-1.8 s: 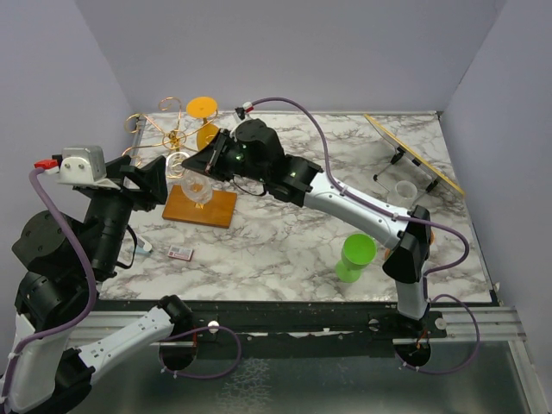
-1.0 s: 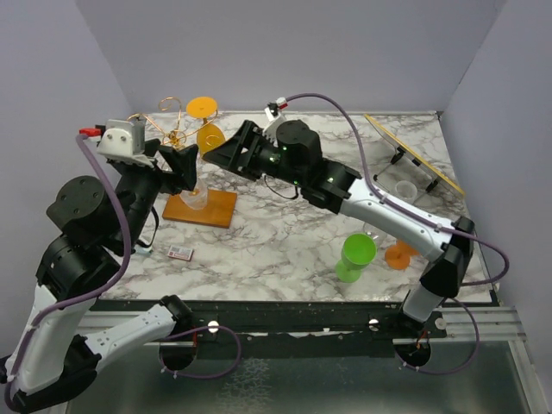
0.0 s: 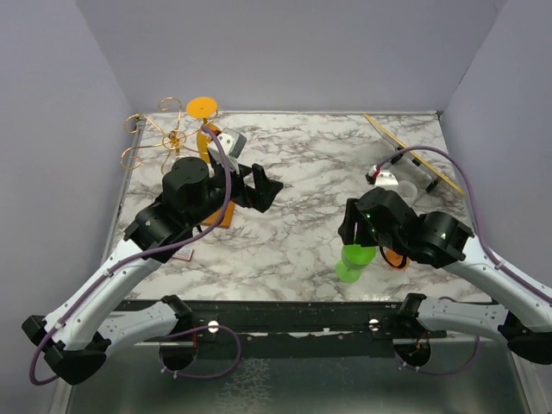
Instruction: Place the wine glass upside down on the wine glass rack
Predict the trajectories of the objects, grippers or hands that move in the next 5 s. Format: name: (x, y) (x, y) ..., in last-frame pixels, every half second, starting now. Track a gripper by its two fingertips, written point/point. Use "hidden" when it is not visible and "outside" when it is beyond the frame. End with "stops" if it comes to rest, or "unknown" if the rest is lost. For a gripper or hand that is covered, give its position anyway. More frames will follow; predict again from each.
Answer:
green wine glass: (355, 257) (355, 257) (344, 236) (334, 186) (333, 147) (331, 144) (327, 145) (327, 142) (324, 143) (318, 150) (311, 156)
robot's left gripper: (255, 170)/(282, 184) (260, 181)/(287, 189) (259, 188)/(285, 188) (264, 174)/(283, 161) (284, 145)/(298, 127) (301, 126)/(306, 115) (302, 125)/(307, 114) (306, 126)/(311, 117) (308, 120)/(308, 119) (303, 119)/(304, 119) (314, 132)/(315, 132)
robot's right gripper: (341, 230)/(362, 229) (337, 247)/(348, 245) (334, 239)/(334, 239) (328, 179)/(328, 179) (343, 144)/(343, 144) (340, 149)/(340, 149) (338, 149)/(338, 149) (339, 145)/(339, 145) (341, 150)/(342, 153) (364, 164)/(370, 175) (351, 146)/(365, 157)

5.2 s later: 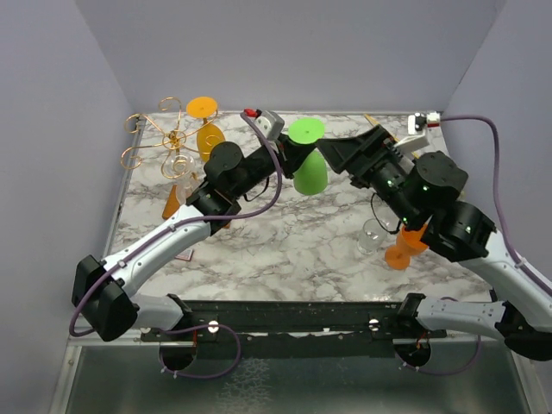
green wine glass: (309, 159) (300, 164) (295, 172) (305, 175) (317, 176) (319, 173) (314, 150) (288, 94) (201, 55) (128, 86) (111, 115)
robot's left gripper: (314, 141)/(315, 142) (308, 151)/(309, 152) (303, 160)/(304, 161) (294, 157)/(312, 176) (302, 159)/(312, 159) (310, 162)/(312, 160) (312, 155)/(312, 155) (284, 89)/(284, 89) (183, 38)/(183, 38) (114, 78)/(114, 78) (99, 95)/(99, 95)
robot's right gripper: (319, 141)/(336, 151) (312, 138)/(326, 151) (301, 143)/(304, 145) (309, 149)/(309, 149) (322, 153)/(322, 153) (325, 155)/(325, 155) (322, 147)/(329, 154) (353, 139)/(360, 150) (350, 143)/(358, 155) (346, 148)/(355, 160) (348, 154)/(358, 165)

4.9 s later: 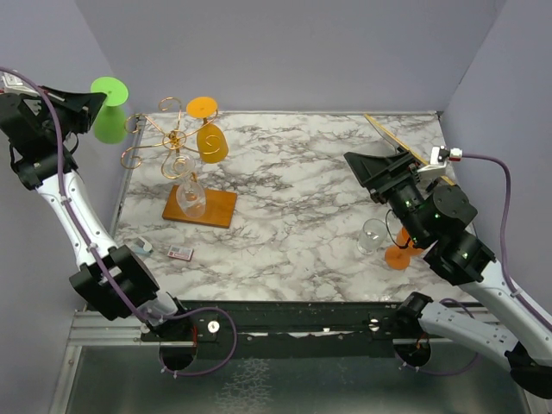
green wine glass: (110, 110) (116, 134) (121, 137) (137, 138) (148, 137) (138, 131) (132, 135) (135, 138) (139, 140) (144, 143) (144, 142)
robot's left gripper: (101, 93)/(101, 93) (110, 113)/(110, 113) (118, 116)/(118, 116) (130, 119)/(130, 119) (144, 118)/(144, 118) (133, 109)/(133, 109) (127, 113)/(127, 113) (130, 125)/(130, 123) (118, 140)/(124, 130) (107, 132)/(124, 115) (168, 122)/(199, 121)
robot's right gripper: (348, 153)/(358, 164) (351, 157)/(360, 168) (347, 165)/(358, 176) (348, 172)/(358, 183) (347, 172)/(357, 183) (347, 172)/(357, 183) (348, 172)/(357, 183) (348, 172)/(358, 183) (354, 170)/(364, 181) (367, 174)/(382, 187) (353, 174)/(381, 183)

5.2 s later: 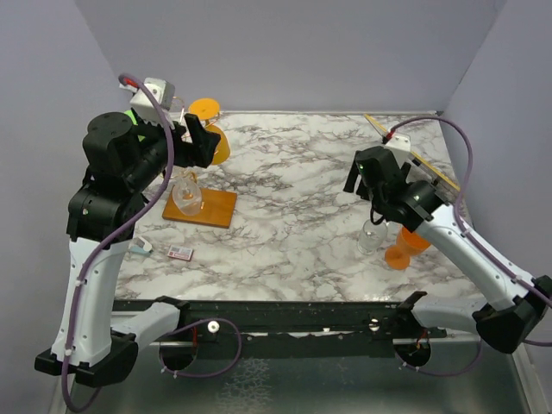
clear ribbed goblet: (372, 235) (372, 235) (372, 235) (355, 220) (335, 187) (338, 156) (332, 147) (329, 149) (330, 149) (331, 151) (323, 156)
robot's left gripper: (188, 127)/(218, 134) (200, 143)/(232, 156) (210, 142)/(240, 157) (227, 139)/(251, 153) (259, 154)/(273, 147) (307, 171)/(317, 159) (321, 160)/(330, 147) (324, 150)/(328, 138) (329, 152)/(332, 142) (328, 152)/(333, 145) (316, 151)/(321, 146)
robot's right gripper: (353, 179)/(381, 186) (356, 214)/(377, 218) (360, 224)/(365, 224) (348, 212)/(349, 212) (344, 183)/(344, 184) (351, 158)/(351, 158) (347, 152)/(347, 152) (346, 153)/(346, 153) (344, 153)/(344, 153) (348, 161)/(347, 162) (350, 168)/(363, 165)

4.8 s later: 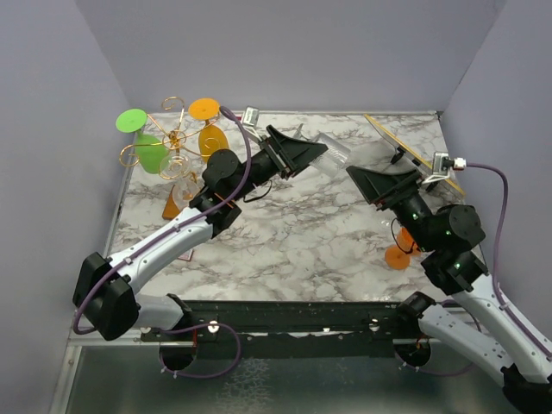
clear ribbed goblet: (325, 152) (320, 161) (317, 166) (317, 167) (313, 167) (311, 155) (293, 151) (257, 153) (242, 142) (229, 144) (220, 146)
robot's left gripper: (321, 151)/(325, 145) (318, 159)/(322, 156) (318, 170)/(324, 169) (317, 171)/(323, 172) (309, 165)/(320, 169) (287, 144)/(305, 152) (187, 126)/(221, 135) (145, 139)/(185, 136) (161, 137)/(200, 135) (169, 133)/(209, 131) (172, 133)/(211, 132)
robot's right gripper: (349, 167)/(355, 167) (330, 168)/(354, 156) (310, 188)/(331, 170) (305, 195)/(319, 179) (301, 198)/(311, 179) (296, 176)/(307, 154) (278, 169)/(291, 148) (237, 172)/(251, 155) (224, 156)/(239, 139) (212, 159)/(226, 143) (202, 164)/(214, 146)

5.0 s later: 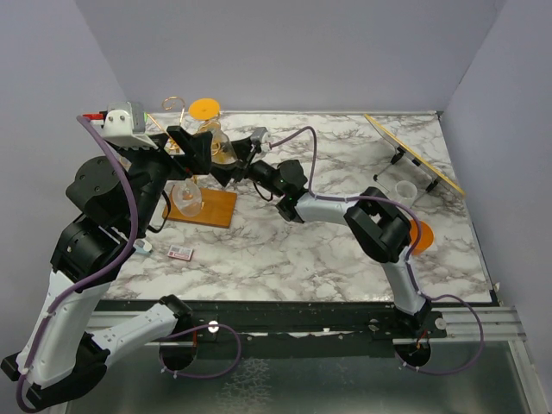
clear ribbed goblet: (220, 146) (216, 154) (216, 161) (218, 165) (222, 163) (223, 156) (220, 154) (217, 156) stops
robot's left gripper: (172, 133)/(211, 132) (172, 133)/(212, 132) (173, 135)/(212, 133) (173, 136)/(212, 134) (172, 136)/(211, 135) (173, 137)/(212, 135) (174, 137)/(212, 135) (175, 136)/(214, 135) (175, 133)/(215, 133) (199, 132)/(237, 141) (233, 152)/(264, 166)
robot's right gripper: (202, 164)/(214, 146) (197, 172)/(205, 153) (198, 182)/(205, 162) (202, 185)/(209, 164) (206, 183)/(213, 163) (208, 174)/(218, 155) (204, 171)/(214, 152) (202, 179)/(215, 156) (213, 185)/(228, 161) (267, 185)/(291, 168) (342, 184)/(375, 186)

